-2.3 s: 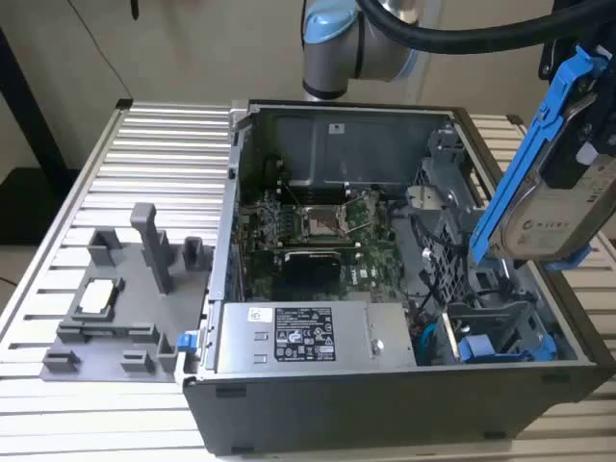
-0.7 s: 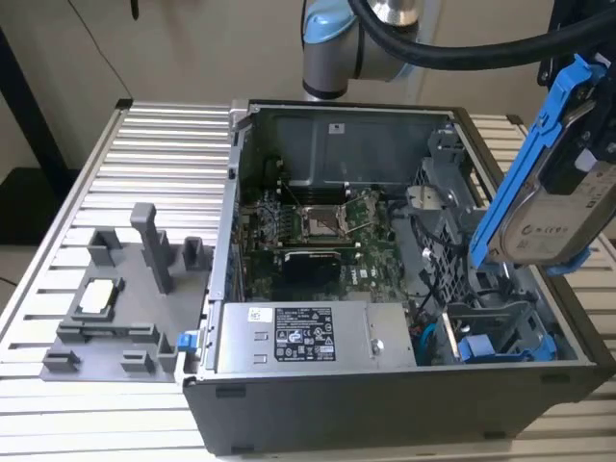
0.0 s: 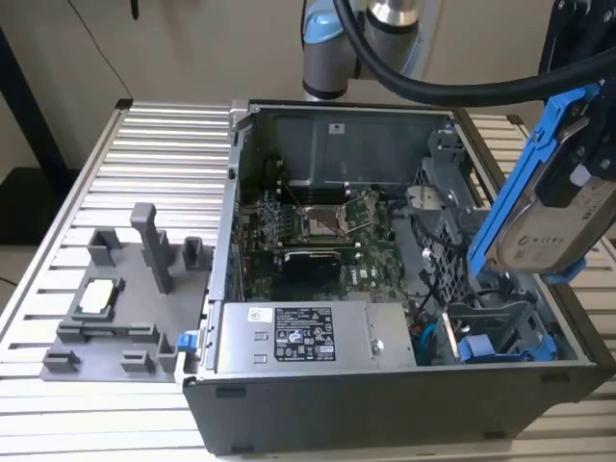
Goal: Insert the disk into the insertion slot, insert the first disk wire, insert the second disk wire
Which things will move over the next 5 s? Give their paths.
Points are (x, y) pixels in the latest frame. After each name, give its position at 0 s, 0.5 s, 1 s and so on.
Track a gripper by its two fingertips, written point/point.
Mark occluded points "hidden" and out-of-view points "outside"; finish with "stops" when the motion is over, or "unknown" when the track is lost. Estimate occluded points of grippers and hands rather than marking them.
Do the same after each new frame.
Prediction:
hard disk in blue caddy: (568, 195) (566, 204) (564, 213) (561, 222) (558, 229) (556, 236) (553, 242) (550, 248) (547, 254) (544, 260) (541, 264)
gripper: (514, 191)/(524, 209) (512, 197)/(522, 214) (508, 204)/(517, 222) (504, 211)/(513, 228) (501, 217)/(511, 235) (499, 223)/(509, 240) (497, 228)/(506, 246) (494, 233)/(503, 250) (491, 238)/(500, 255) (488, 242)/(497, 260) (487, 246)/(496, 263)

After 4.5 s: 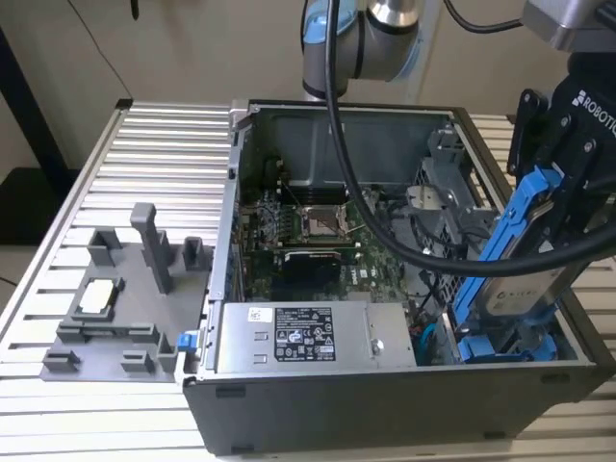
hard disk in blue caddy: (544, 260) (541, 264) (539, 269) (537, 273) (535, 275) (533, 276) (532, 276) (530, 276) (529, 275) (526, 279) (522, 286)
gripper: (488, 242)/(497, 260) (487, 246)/(496, 263) (487, 250)/(496, 267) (485, 253)/(494, 270) (483, 255)/(492, 272) (481, 256)/(490, 273) (481, 256)/(489, 273) (481, 256)/(489, 273) (478, 255)/(486, 271) (475, 259)/(482, 275) (471, 264)/(478, 281)

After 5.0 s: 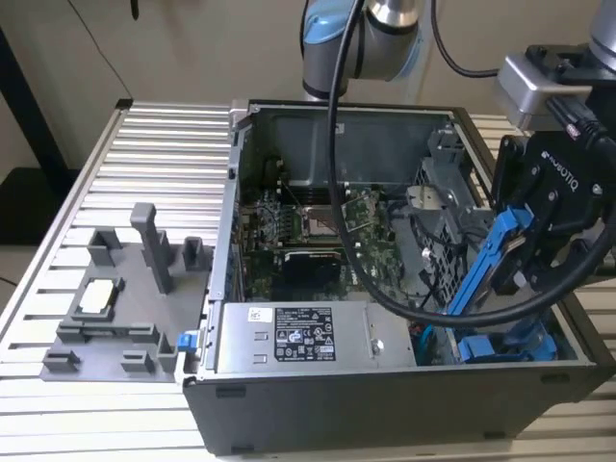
hard disk in blue caddy: (522, 286) (517, 291) (513, 295) (510, 300) (508, 302) (497, 321) (487, 341) stops
gripper: (471, 264)/(478, 281) (467, 270)/(474, 286) (463, 275)/(470, 291) (461, 278)/(467, 294) (460, 280)/(466, 296) (460, 280)/(466, 296) (459, 277)/(468, 299) (461, 274)/(470, 296) (469, 262)/(478, 284) (474, 254)/(484, 276) (482, 254)/(493, 276)

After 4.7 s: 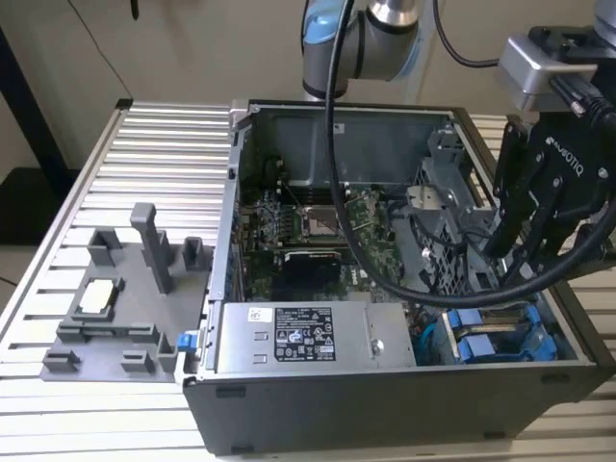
gripper: (476, 254)/(486, 276) (487, 253)/(498, 275) (500, 251)/(511, 273) (508, 250)/(520, 272) (506, 249)/(519, 271) (503, 249)/(516, 271) (500, 246)/(513, 267) stops

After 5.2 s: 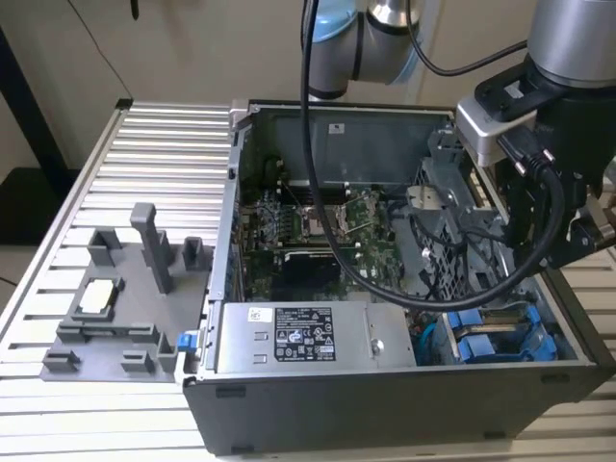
gripper: (498, 246)/(512, 267) (499, 249)/(510, 264) (503, 254)/(507, 260) (503, 254)/(507, 260) (503, 254)/(507, 260) (504, 256)/(508, 262) (505, 258)/(510, 264) (505, 260)/(510, 266) (504, 262)/(508, 268) (502, 265)/(506, 271) (500, 270)/(504, 277)

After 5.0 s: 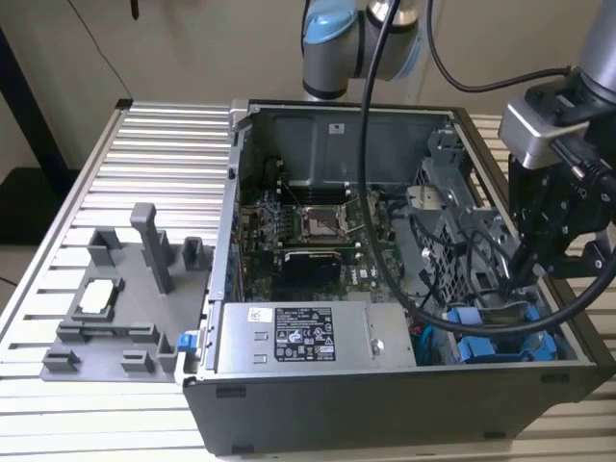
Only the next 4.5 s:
gripper: (500, 270)/(504, 277) (498, 275)/(502, 282) (494, 277)/(498, 283) (494, 278)/(498, 284) (496, 278)/(500, 285) (497, 278)/(501, 285) (497, 281)/(501, 287) (498, 285)/(502, 292) stops

